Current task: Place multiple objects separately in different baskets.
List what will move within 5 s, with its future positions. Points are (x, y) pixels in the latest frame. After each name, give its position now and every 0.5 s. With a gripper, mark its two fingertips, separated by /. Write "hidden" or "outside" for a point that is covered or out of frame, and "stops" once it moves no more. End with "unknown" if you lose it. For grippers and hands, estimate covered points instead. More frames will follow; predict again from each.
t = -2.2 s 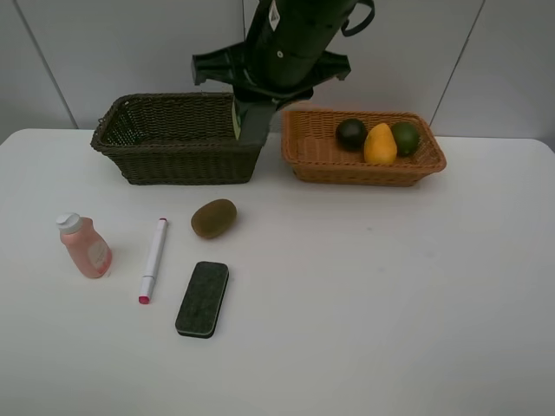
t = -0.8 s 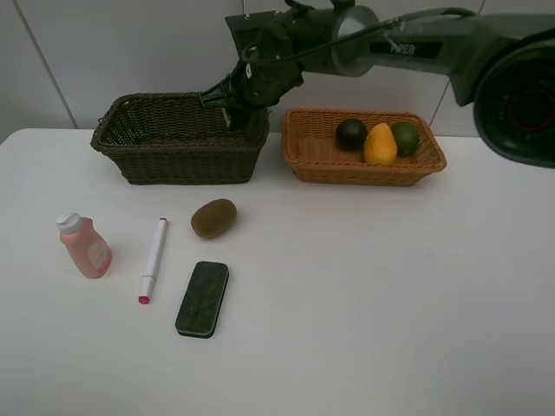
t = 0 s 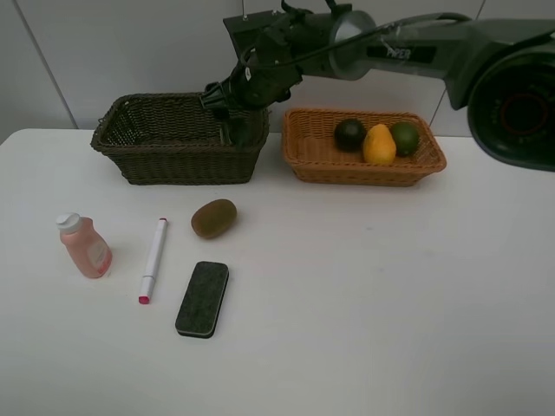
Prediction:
right gripper: (219, 120)/(258, 121) (222, 113)/(262, 113) (232, 104)/(273, 99) (287, 120)/(329, 113) (384, 177)/(424, 180) (512, 261)/(553, 266) outside outside outside outside outside

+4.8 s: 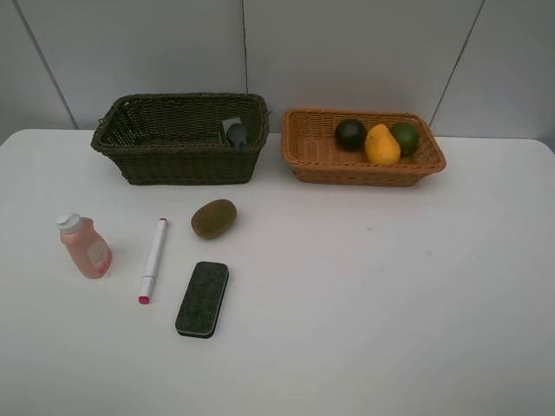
pink bottle with white cap: (85, 246) (85, 246) (85, 246) (85, 246) (85, 246) (85, 246) (85, 246) (85, 246) (85, 246) (85, 246) (83, 233)
left gripper: outside outside outside outside outside (3, 216)/(32, 217) (19, 223)/(71, 225) (34, 231)/(89, 232) (48, 238)/(92, 239) (62, 245)/(96, 246) (66, 235)/(96, 236)

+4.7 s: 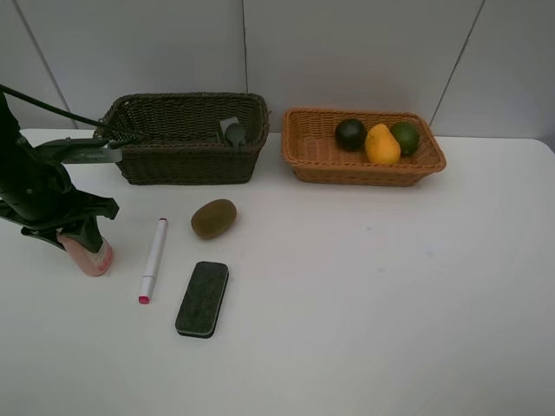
pink bottle with white cap: (85, 246) (81, 222) (78, 198) (76, 173) (86, 140) (95, 107) (107, 110) (116, 115) (120, 113) (125, 127) (129, 133)
left gripper: (68, 249)/(97, 250) (64, 224)/(94, 225) (59, 199)/(92, 201) (58, 173)/(91, 176) (69, 141)/(99, 144) (79, 109)/(107, 112) (92, 110)/(118, 114) (102, 115)/(128, 118) (106, 113)/(131, 116) (103, 114)/(139, 116) (101, 116)/(144, 117)

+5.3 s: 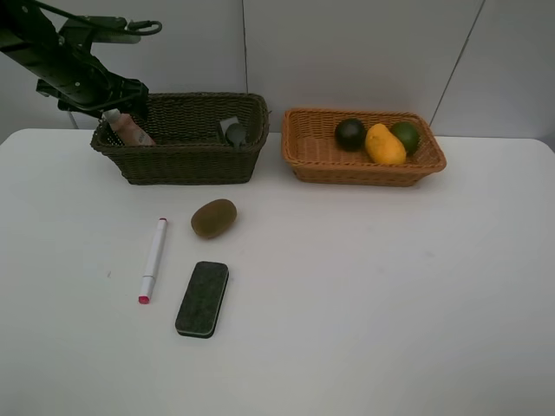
left gripper: (101, 117)/(144, 118) (90, 109)/(138, 112) (114, 115)/(162, 122) (174, 132)/(222, 147) (193, 148)/(240, 168) (197, 184)/(239, 205) (196, 205)/(236, 228) (197, 216)/(232, 236) (199, 218)/(228, 235) (199, 215)/(228, 233) (198, 210)/(228, 228)

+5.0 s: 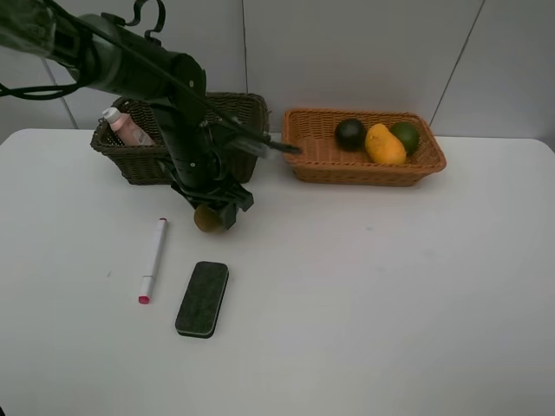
brown kiwi: (213, 212) (210, 164) (183, 101) (241, 98) (283, 102) (314, 113) (317, 107) (317, 112) (320, 127) stops
left gripper: (198, 210)/(228, 228) (193, 161)/(228, 176) (166, 99)/(203, 115) (228, 96)/(259, 107) (277, 100)/(292, 114) (318, 111)/(306, 134) (321, 105)/(308, 131) (324, 106)/(307, 143) (328, 107)/(308, 143) (328, 104)/(309, 141) (307, 98)/(305, 128)

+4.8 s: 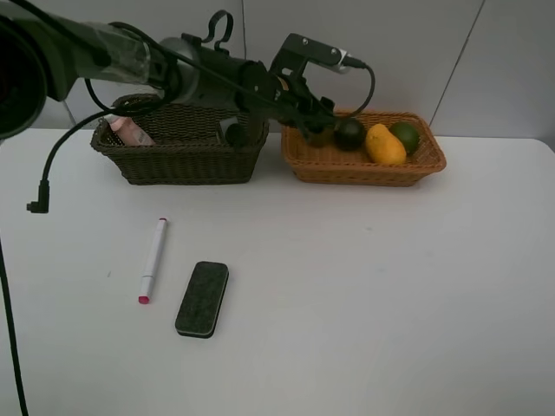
left gripper: (329, 101)/(310, 140) (273, 94)/(297, 111) (193, 117)/(240, 124) (135, 185)/(186, 188) (118, 229)/(169, 232) (122, 240)/(171, 245) (126, 240)/(172, 245) (129, 240)/(174, 246) (137, 244)/(167, 248) (145, 246)/(160, 249) (146, 240)/(161, 244)

